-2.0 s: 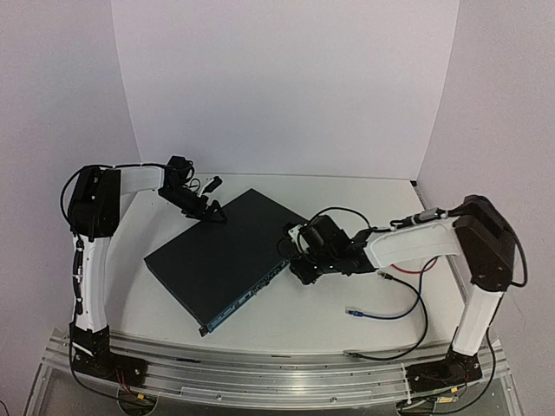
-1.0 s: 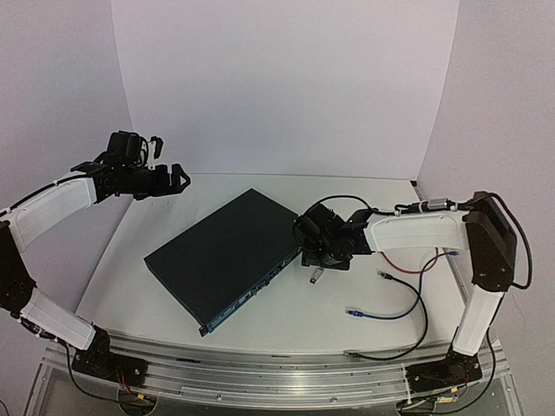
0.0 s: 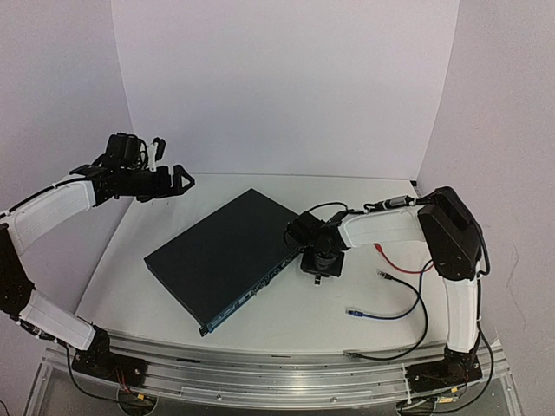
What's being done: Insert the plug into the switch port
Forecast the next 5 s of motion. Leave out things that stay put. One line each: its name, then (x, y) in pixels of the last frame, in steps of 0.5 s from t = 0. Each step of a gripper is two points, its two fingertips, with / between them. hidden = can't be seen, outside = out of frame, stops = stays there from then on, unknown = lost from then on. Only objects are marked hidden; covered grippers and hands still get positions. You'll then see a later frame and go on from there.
small silver transceiver plug: (318, 277) (317, 264) (312, 236) (308, 235) (302, 238) (295, 230) (290, 222) (291, 218) (304, 211) (284, 237) (280, 242)
robot's left gripper: (166, 189)/(194, 183) (220, 205)/(238, 204) (280, 239)/(293, 240) (292, 237)/(304, 233) (299, 242)/(307, 238) (304, 237)/(305, 233) (297, 225)/(295, 221) (293, 220)/(293, 219) (302, 220)/(303, 221) (279, 243)/(279, 246) (277, 242)/(276, 246)
robot's right gripper: (319, 270)/(321, 271) (319, 250)/(322, 251) (314, 226)/(317, 227) (308, 225)/(310, 226) (302, 225)/(304, 227) (291, 213)/(293, 215) (291, 208)/(293, 210) (289, 203)/(292, 205) (312, 211)/(325, 220) (336, 210)/(354, 220) (313, 248)/(320, 238)

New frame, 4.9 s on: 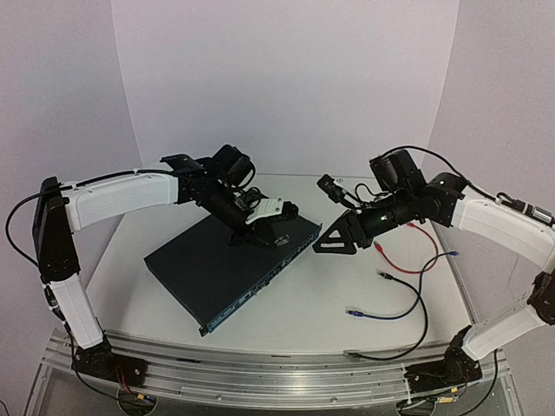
small silver transceiver plug: (280, 242) (282, 240) (286, 243) (287, 244) (288, 242) (289, 240) (291, 241) (293, 242) (296, 244) (299, 243) (303, 240)
robot's left gripper: (276, 245)/(276, 248) (278, 244)/(277, 247) (284, 247)/(283, 250) (283, 248)/(283, 251) (284, 245)/(283, 248) (286, 243)/(286, 247) (288, 242)/(287, 246) (288, 243)/(287, 247) (291, 240)/(290, 249) (280, 228)/(279, 264) (299, 236)/(295, 260)
robot's right gripper: (315, 247)/(323, 239) (298, 247)/(303, 233) (288, 243)/(292, 232) (287, 242)/(290, 235) (288, 239)/(289, 237) (291, 234)/(291, 232) (294, 234)/(294, 232) (296, 237)/(296, 235) (299, 238)/(300, 236) (310, 250)/(310, 248) (313, 238)/(313, 236)

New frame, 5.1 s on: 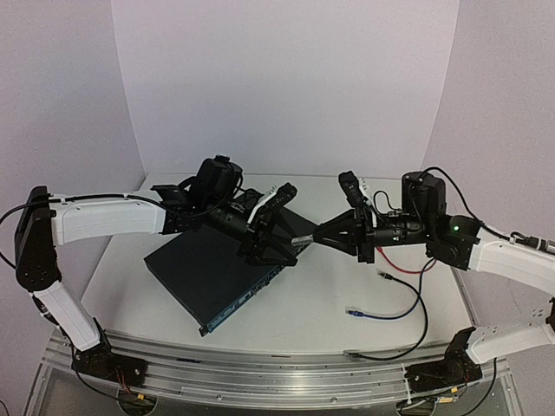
small silver transceiver plug: (304, 240) (306, 240) (307, 238) (308, 237) (305, 243) (301, 252) (305, 250) (309, 249) (313, 247) stops
robot's left gripper: (300, 241)/(296, 261) (307, 236)/(303, 247) (307, 234)/(303, 246) (305, 239)/(304, 241) (299, 238)/(299, 241) (297, 247)/(296, 250) (300, 250)/(299, 252) (303, 251)/(302, 254) (307, 247)/(307, 249) stops
robot's right gripper: (315, 236)/(315, 233) (316, 237)/(317, 234) (319, 235)/(319, 232) (319, 234)/(320, 231) (329, 246)/(337, 231) (318, 252)/(325, 237) (314, 253)/(318, 240) (313, 250)/(316, 237) (318, 255)/(321, 237) (317, 255)/(319, 242) (318, 250)/(318, 247)

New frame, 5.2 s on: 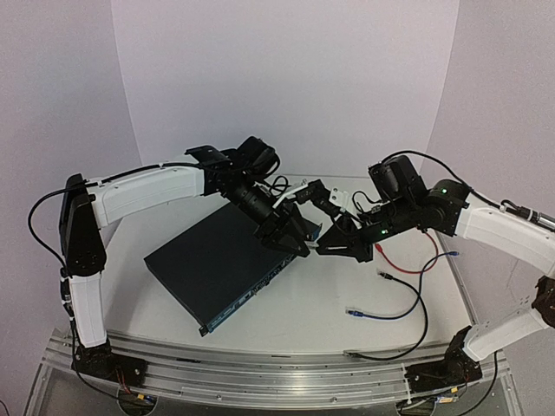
small silver transceiver plug: (314, 245) (324, 263) (319, 269) (313, 264) (308, 256) (304, 255) stops
robot's left gripper: (310, 239)/(307, 254) (262, 203)/(277, 217) (214, 192)/(236, 187) (213, 196)/(234, 195) (217, 205)/(237, 206) (221, 212)/(238, 213) stops
robot's right gripper: (318, 249)/(319, 246) (332, 270)/(334, 268) (319, 266)/(321, 264) (318, 271)/(320, 270) (312, 261)/(313, 259) (307, 257)/(309, 255) stops

